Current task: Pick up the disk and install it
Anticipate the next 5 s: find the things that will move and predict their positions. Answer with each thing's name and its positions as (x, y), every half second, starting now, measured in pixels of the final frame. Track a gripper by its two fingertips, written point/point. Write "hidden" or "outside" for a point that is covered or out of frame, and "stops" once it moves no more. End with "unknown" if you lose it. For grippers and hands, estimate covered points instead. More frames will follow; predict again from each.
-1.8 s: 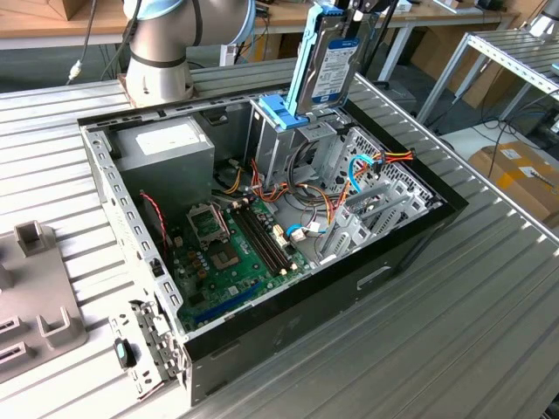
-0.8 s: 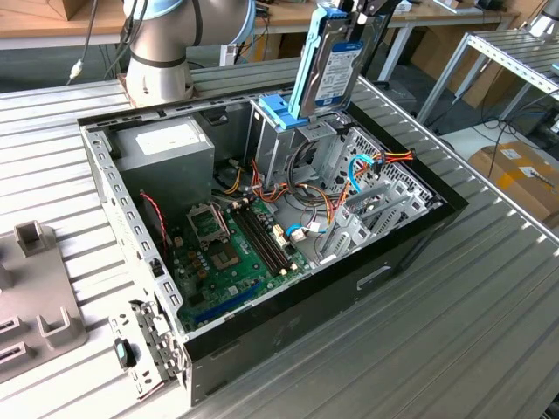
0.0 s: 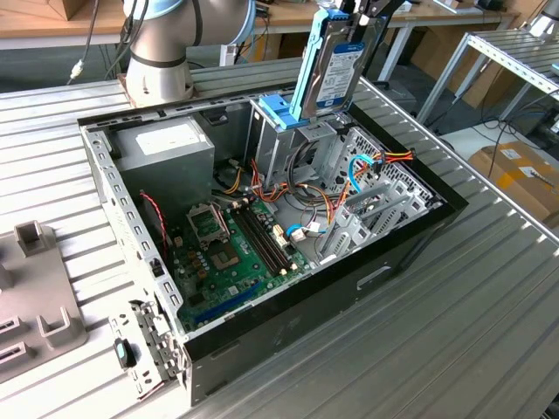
hard disk in blue caddy: (335, 65) (335, 65) (336, 67) (337, 67) (337, 67) (337, 67) (338, 68) (340, 70) (341, 71) (343, 73) (345, 74)
gripper: (342, 31)/(354, 40) (342, 31)/(355, 41) (344, 32)/(356, 42) (345, 33)/(357, 43) (345, 33)/(357, 43) (345, 33)/(357, 43) (346, 34)/(358, 44) (348, 35)/(360, 45) (349, 36)/(362, 46) (351, 38)/(364, 48) (354, 40)/(366, 50)

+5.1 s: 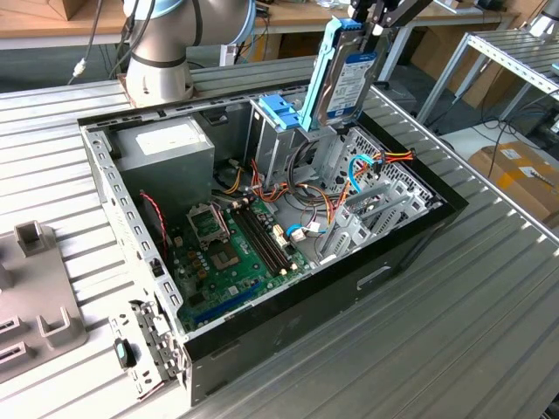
hard disk in blue caddy: (345, 74) (345, 74) (347, 76) (348, 77) (349, 77) (349, 78) (350, 79) (352, 80) stops
gripper: (354, 40)/(366, 50) (354, 40)/(367, 50) (355, 41)/(368, 51) (356, 41)/(369, 51) (356, 42)/(369, 52) (358, 43)/(370, 53) (359, 44)/(372, 54) (361, 45)/(374, 56) (363, 47)/(376, 57) stops

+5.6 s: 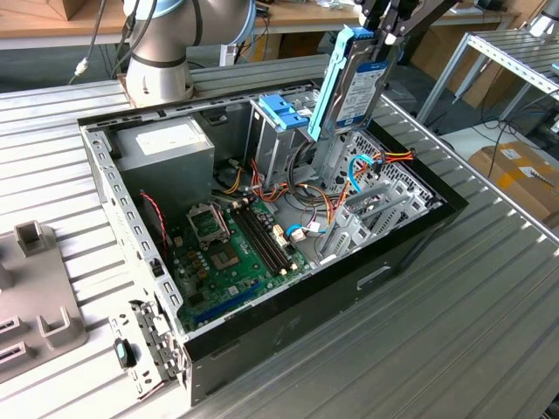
hard disk in blue caddy: (356, 83) (359, 82) (362, 82) (362, 82) (363, 83) (366, 85) (370, 89) (372, 91) (376, 94) (381, 98) (384, 101)
gripper: (365, 48)/(378, 59) (368, 48)/(381, 58) (371, 47)/(384, 58) (371, 47)/(384, 58) (372, 48)/(385, 58) (374, 50)/(388, 60) (380, 53)/(393, 64) (383, 56)/(396, 66) (386, 58)/(400, 69) (391, 62)/(405, 73) (396, 66)/(410, 77)

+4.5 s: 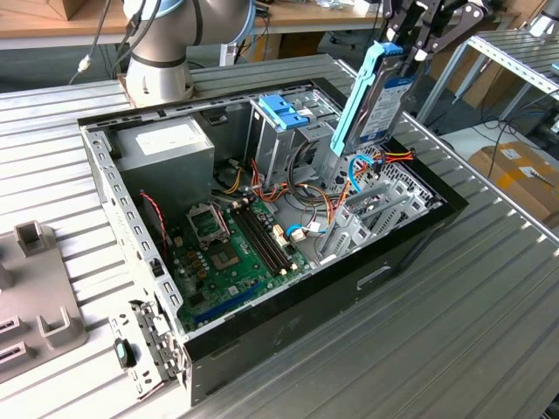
hard disk in blue caddy: (381, 98) (384, 101) (386, 103) (386, 103) (387, 104) (390, 106) (395, 111) (401, 116) (406, 121) (412, 127) (417, 134)
gripper: (391, 62)/(405, 73) (396, 66)/(410, 77) (397, 67)/(412, 78) (397, 67)/(412, 78) (398, 67)/(412, 78) (401, 70)/(416, 81) (407, 74)/(422, 86) (414, 80)/(430, 92) (420, 84)/(436, 96) (427, 89)/(443, 102) (433, 96)/(449, 109)

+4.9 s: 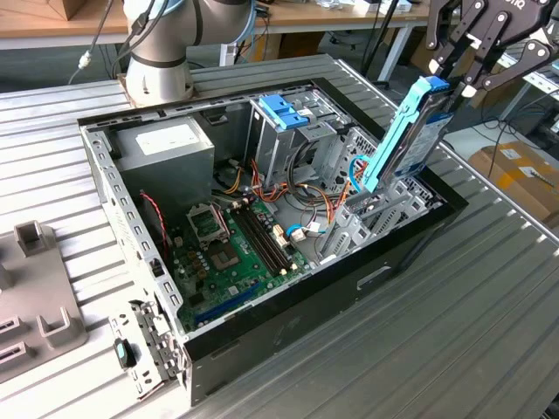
hard disk in blue caddy: (418, 133) (414, 138) (410, 142) (408, 145) (406, 148) (404, 150) (403, 152) (400, 155) stops
gripper: (433, 95)/(449, 108) (430, 99)/(446, 112) (426, 104)/(443, 117) (424, 105)/(440, 118) (421, 110)/(436, 123) (420, 113)/(435, 125) (417, 116)/(433, 129) stops

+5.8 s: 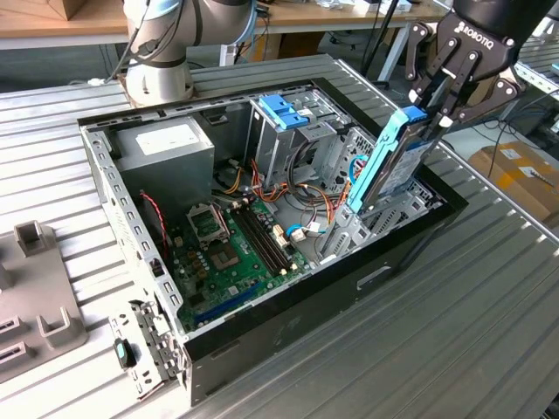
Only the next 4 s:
hard disk in blue caddy: (397, 158) (394, 164) (390, 170) (386, 176) (382, 182) (378, 189) (375, 196) (372, 200) (370, 203)
gripper: (413, 122)/(429, 135) (410, 128)/(425, 141) (406, 135)/(420, 148) (401, 143)/(415, 156) (397, 151)/(410, 163) (393, 157)/(406, 170) (389, 163)/(402, 175) (386, 168)/(399, 180) (384, 171)/(397, 183)

